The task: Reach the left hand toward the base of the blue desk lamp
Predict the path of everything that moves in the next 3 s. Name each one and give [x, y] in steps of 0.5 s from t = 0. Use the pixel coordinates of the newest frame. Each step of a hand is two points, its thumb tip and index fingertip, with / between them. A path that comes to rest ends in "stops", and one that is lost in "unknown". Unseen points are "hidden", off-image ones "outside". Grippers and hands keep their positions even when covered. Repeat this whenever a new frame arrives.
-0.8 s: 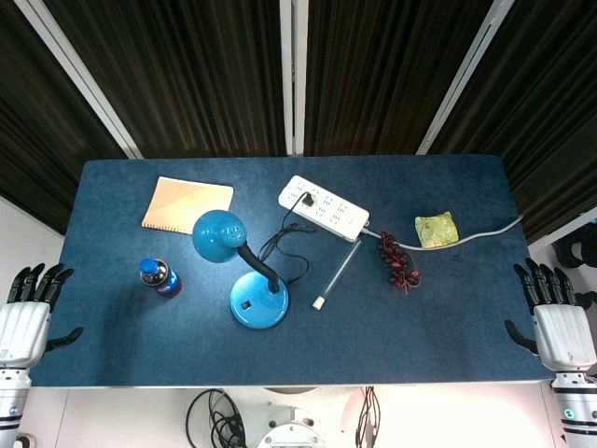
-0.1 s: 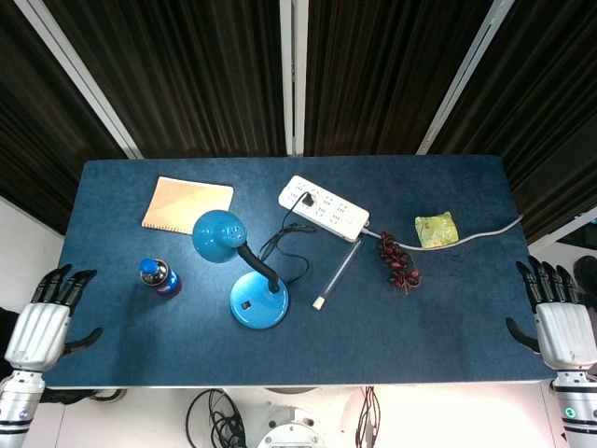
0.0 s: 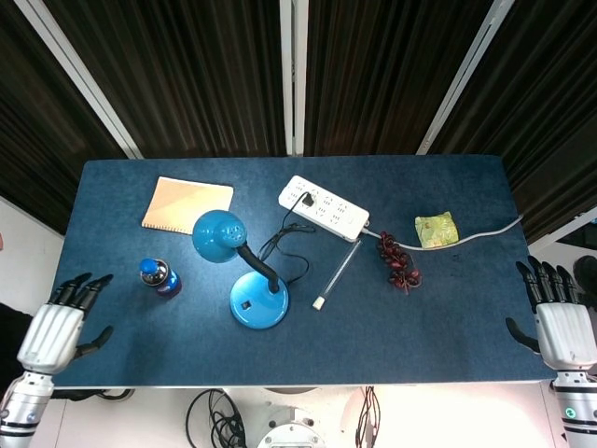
left robot hand: [111, 328]/[112, 276] [175, 336]/[191, 298] [209, 335]/[230, 304] [218, 333]/[243, 304] [222, 333]/[249, 304] [224, 333]/[249, 304] [210, 326]/[230, 295]
right robot hand: [507, 319]/[518, 263] [513, 320]/[526, 263] [517, 318]/[532, 262] [519, 317]/[534, 260] stops

